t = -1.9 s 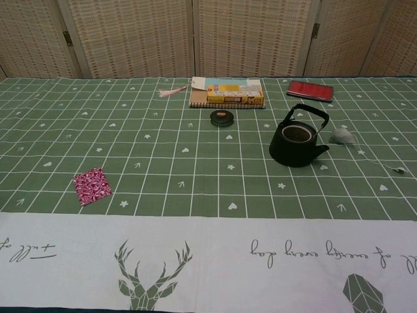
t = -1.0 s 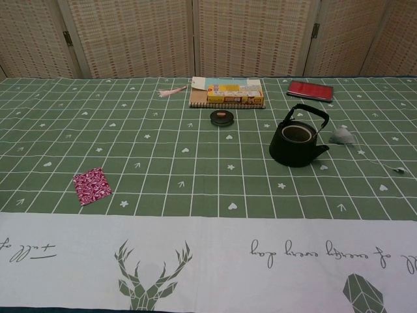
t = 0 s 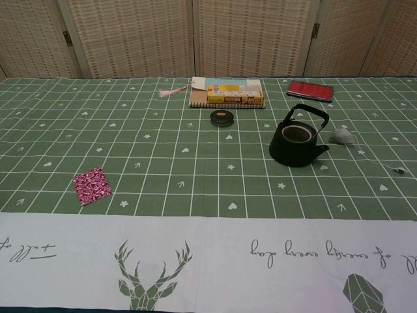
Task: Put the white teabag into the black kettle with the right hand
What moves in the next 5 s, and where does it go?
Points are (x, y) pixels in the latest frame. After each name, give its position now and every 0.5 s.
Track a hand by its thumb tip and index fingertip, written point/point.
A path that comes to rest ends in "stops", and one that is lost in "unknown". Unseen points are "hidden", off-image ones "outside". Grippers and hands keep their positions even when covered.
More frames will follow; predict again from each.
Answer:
white teabag: (343, 136) (343, 136) (343, 136) (343, 136) (343, 136) (343, 136) (343, 136) (343, 136) (354, 148) (329, 121) (320, 134)
right robot hand: outside (416, 168)/(416, 154) (416, 176)/(413, 162) (409, 177)/(403, 165) (399, 171)/(397, 164) (399, 171)/(401, 167) (398, 170)/(402, 166) (399, 151)/(404, 145) (397, 100)/(403, 95) (381, 49)/(388, 43) (351, 50)/(355, 44)

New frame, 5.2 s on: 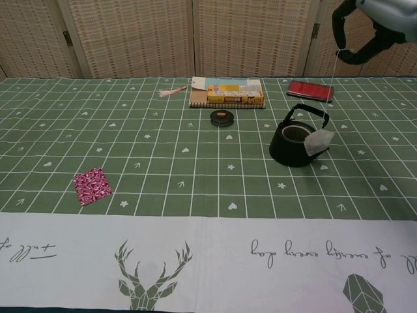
white teabag: (318, 142) (305, 137) (294, 124) (297, 126) stops
right robot hand: (338, 53)/(341, 48) (315, 53)/(318, 47) (316, 48)/(319, 43) (315, 68)/(318, 62) (325, 69)/(327, 64) (337, 73)/(340, 68) (347, 87)/(351, 81) (362, 116)/(364, 111) (356, 128)/(351, 115) (364, 131)/(342, 88) (367, 118)/(337, 72)

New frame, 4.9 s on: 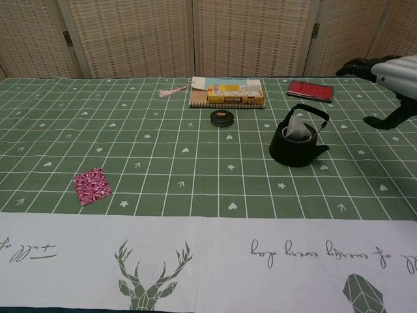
white teabag: (297, 128) (297, 128) (297, 128) (297, 128) (298, 131) (296, 129) (297, 131) (297, 134) stops
right robot hand: (364, 119)/(337, 74) (377, 111)/(336, 67) (364, 136)/(327, 98) (339, 155)/(309, 123) (315, 155)/(289, 128) (316, 148)/(297, 119) (314, 151)/(291, 125) (315, 159)/(292, 132) (319, 163)/(295, 136) (321, 151)/(298, 125) (339, 123)/(308, 93)

